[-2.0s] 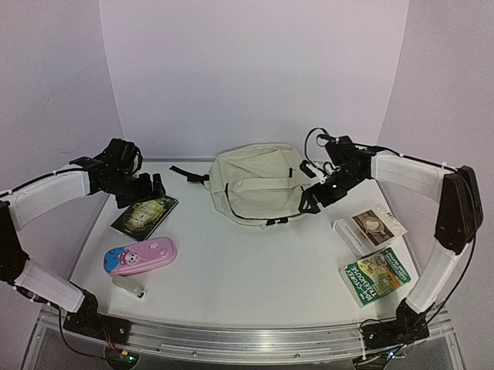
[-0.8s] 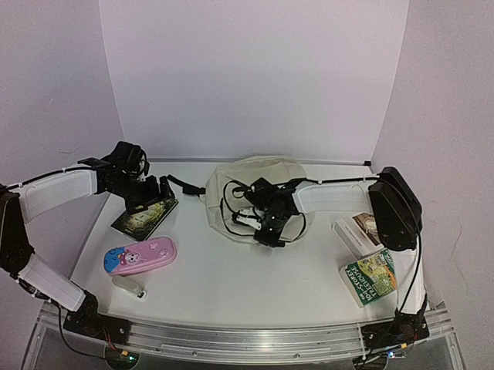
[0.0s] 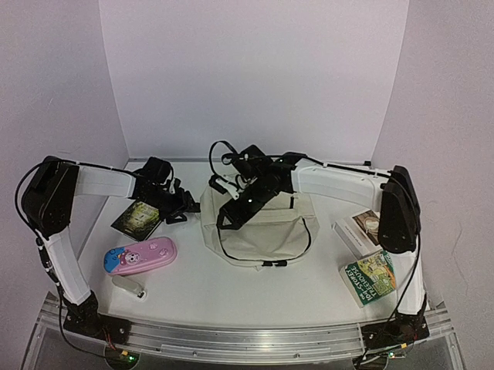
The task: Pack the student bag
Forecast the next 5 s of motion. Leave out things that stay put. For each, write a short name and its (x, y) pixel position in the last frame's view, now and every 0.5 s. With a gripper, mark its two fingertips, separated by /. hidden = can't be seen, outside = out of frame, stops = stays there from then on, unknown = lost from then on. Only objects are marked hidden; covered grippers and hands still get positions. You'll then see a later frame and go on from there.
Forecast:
left gripper: (200, 210)/(187, 220) (205, 213)/(193, 222) (206, 215)/(194, 224) (207, 215)/(198, 222) (207, 215)/(203, 219) (206, 213)/(204, 215) (201, 210)/(199, 212) (207, 216)/(205, 218) (213, 222)/(211, 225) (220, 228)/(217, 231) (214, 225)/(208, 229)
right gripper: (217, 226)/(228, 229) (215, 218)/(223, 221) (214, 217)/(221, 220) (215, 219)/(220, 221) (216, 222)/(220, 224) (221, 229)/(223, 231) (230, 244)/(232, 246) (229, 243)/(232, 245) (229, 242)/(231, 244) (228, 241)/(230, 243) (243, 243)/(245, 245)

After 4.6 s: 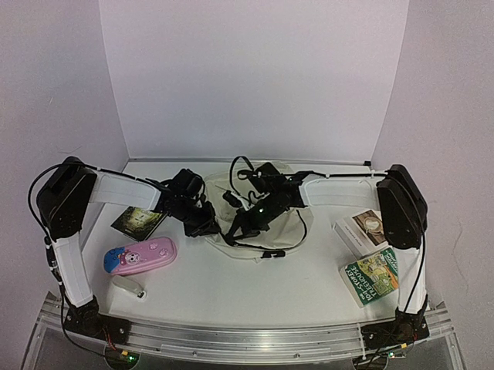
cream backpack: (256, 212) (253, 213) (249, 214) (249, 214) (249, 214) (247, 217) (248, 221) (248, 224) (248, 225) (247, 227) (247, 230)
left gripper: (221, 230)/(218, 233) (212, 224)/(205, 228) (207, 218)/(195, 223) (232, 218)/(226, 223) (244, 247)/(242, 250) (233, 244)/(231, 247) (231, 238)/(229, 241) (263, 256)/(261, 259) (263, 261)/(260, 264) (257, 262)/(255, 265) (259, 268)/(257, 271)
right gripper: (228, 240)/(230, 243) (247, 243)/(249, 246) (264, 246)/(267, 248) (262, 245)/(264, 247) (266, 245)/(268, 247) (284, 242)/(286, 245) (288, 241)/(291, 243) (280, 241)/(283, 243) (288, 233)/(290, 235) (293, 232)/(295, 234) (294, 234)/(296, 236)

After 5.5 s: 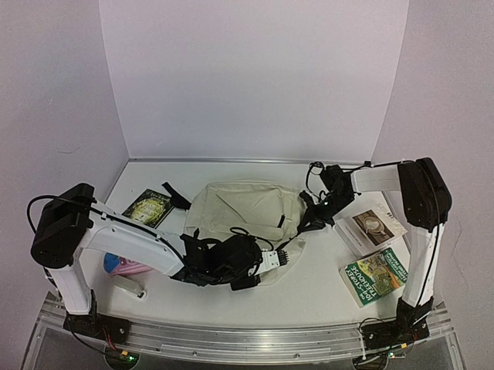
cream backpack: (247, 232) (248, 230) (249, 228) (249, 228) (249, 228) (250, 228) (251, 226) (252, 224) (253, 222) (256, 218) (256, 217)
left gripper: (260, 280)/(258, 283) (248, 260)/(235, 273) (228, 236)/(209, 257) (196, 211)/(187, 232) (195, 214)/(186, 234) (196, 216)/(188, 237) (212, 229)/(202, 249) (227, 243)/(216, 261) (242, 255)/(229, 272) (239, 250)/(226, 267) (237, 236)/(227, 253)
right gripper: (297, 230)/(299, 232) (287, 226)/(293, 229) (273, 234)/(284, 237) (258, 265)/(270, 268) (256, 263)/(269, 265) (255, 247)/(266, 250) (262, 227)/(271, 230) (269, 207)/(275, 210) (276, 188)/(279, 190) (277, 189)/(280, 191) (276, 182)/(284, 186)

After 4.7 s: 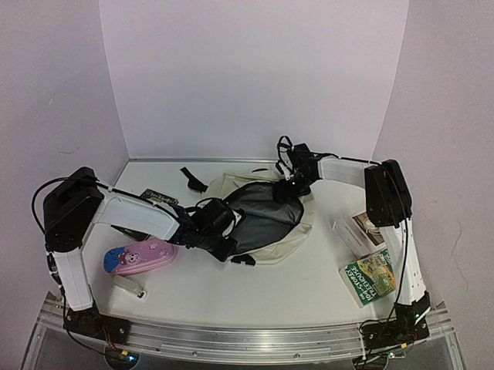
left gripper: (236, 244)/(225, 261) (238, 228)/(228, 247) (236, 214)/(227, 228) (234, 199)/(225, 210) (228, 195)/(221, 204) (228, 193)/(220, 202) (225, 197)/(221, 201) (219, 190)/(217, 193) (218, 193)/(216, 196) (213, 197)/(205, 202) (220, 193)/(208, 200)
right gripper: (275, 197)/(279, 199) (276, 169)/(289, 174) (282, 183)/(292, 187) (287, 198)/(296, 199) (289, 204)/(297, 206) (287, 208)/(297, 208) (294, 208)/(299, 210) (297, 201)/(300, 203) (295, 203)/(298, 206) (297, 203)/(303, 206) (314, 206)/(325, 209)

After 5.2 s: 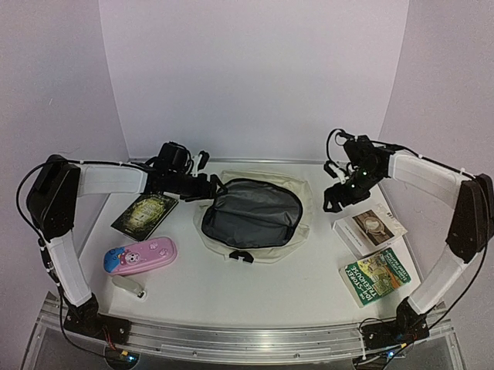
white book with coffee cup cover: (370, 230) (370, 230) (366, 232) (359, 236) (353, 238) (346, 241) (343, 242) (343, 242) (340, 242) (333, 241) (326, 240)
left gripper: (227, 190)/(215, 197) (259, 207)/(246, 214) (279, 220)/(266, 227) (293, 228)/(280, 236) (299, 234)/(287, 242) (301, 238)/(291, 246) (305, 236)/(295, 244) (316, 240)/(306, 246) (316, 237)/(306, 244) (305, 229)/(295, 237) (294, 221)/(284, 230)
right gripper: (324, 209)/(337, 212) (357, 211)/(367, 212) (371, 212)/(383, 211) (368, 220)/(385, 220) (364, 223)/(381, 224) (360, 225)/(376, 226) (358, 227)/(374, 228) (359, 228)/(375, 229) (354, 227)/(370, 227) (344, 223)/(361, 225) (333, 219)/(352, 222)

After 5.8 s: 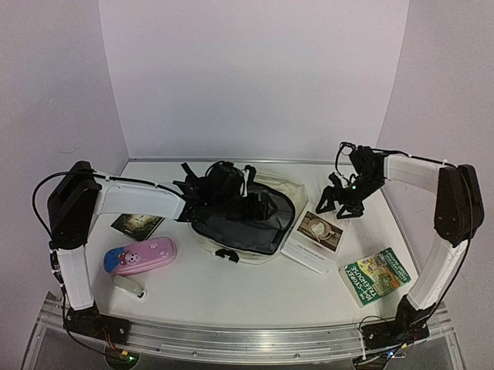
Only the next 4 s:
white book with coffee cup cover: (316, 238) (316, 238) (312, 237) (310, 237) (311, 237) (311, 238) (312, 231) (314, 211) (278, 165)
left gripper: (277, 208)/(266, 219) (284, 217)/(273, 225) (294, 233)/(282, 237) (301, 235)/(289, 239) (303, 235)/(290, 240) (302, 234)/(290, 240) (303, 226)/(294, 232) (304, 207)/(297, 213) (266, 165)/(261, 172)
right gripper: (316, 212)/(337, 217) (331, 217)/(354, 224) (322, 226)/(344, 234) (315, 226)/(335, 234) (315, 226)/(335, 233) (316, 227)/(334, 235) (318, 203)/(336, 211) (329, 175)/(348, 181) (314, 169)/(329, 181)

